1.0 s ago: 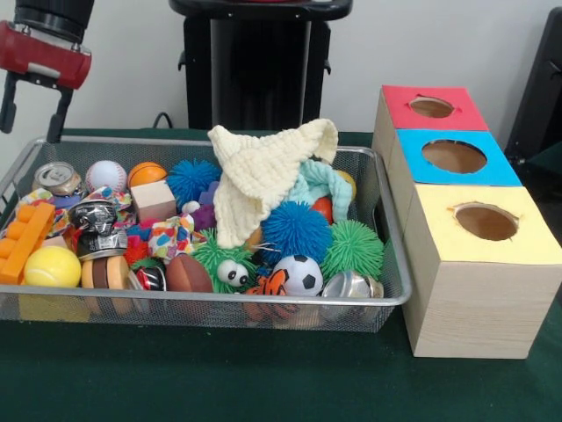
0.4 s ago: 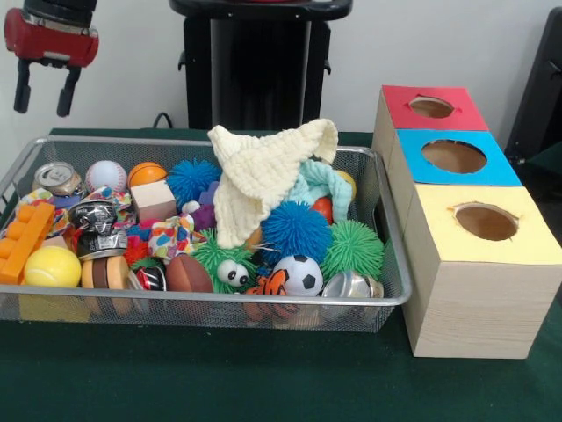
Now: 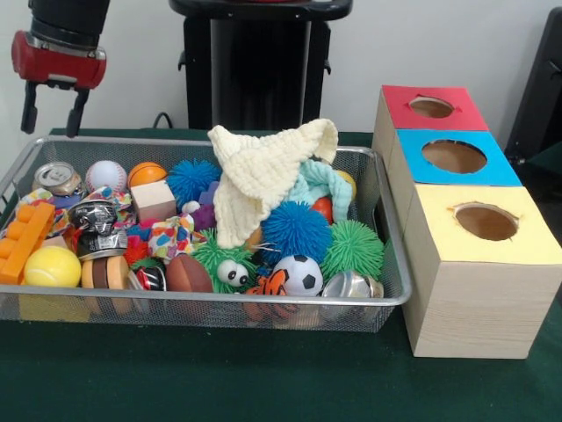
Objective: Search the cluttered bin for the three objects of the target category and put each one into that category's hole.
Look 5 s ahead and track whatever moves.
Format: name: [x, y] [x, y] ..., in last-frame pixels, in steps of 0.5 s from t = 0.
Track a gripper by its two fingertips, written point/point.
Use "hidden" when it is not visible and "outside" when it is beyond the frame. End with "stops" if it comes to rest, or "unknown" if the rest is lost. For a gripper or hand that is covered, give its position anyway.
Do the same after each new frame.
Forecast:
orange toy brick: [22, 243] [22, 243] [22, 243] [22, 243] [22, 243] [24, 243] [26, 244] [24, 244] [19, 243] [12, 240] [11, 237]
gripper: [59, 133]/[27, 130] [47, 136]/[14, 132] [38, 153]/[5, 150] [41, 166]/[7, 163] [52, 183]/[19, 182] [88, 206]/[56, 210] [94, 209]/[62, 215] [88, 215]/[56, 220] [77, 216]/[45, 220] [68, 208]/[34, 210] [70, 203]/[35, 204]

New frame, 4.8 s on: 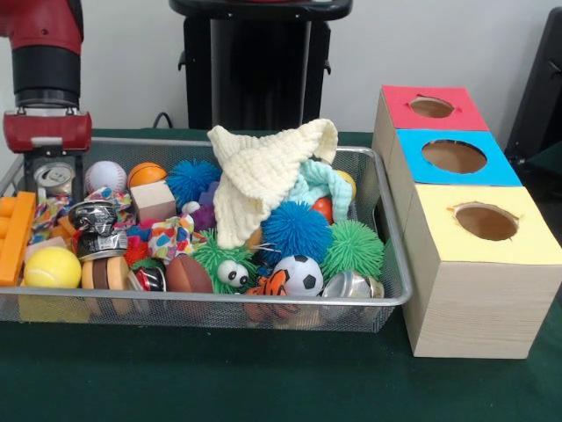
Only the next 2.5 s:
orange toy brick: [11, 237] [11, 235] [13, 234] [19, 235] [26, 239] [29, 244]
gripper: [66, 203]/[32, 204] [72, 201]/[38, 202] [68, 192]/[32, 193] [83, 194]/[48, 195] [105, 203]/[70, 204] [120, 211]/[83, 211]

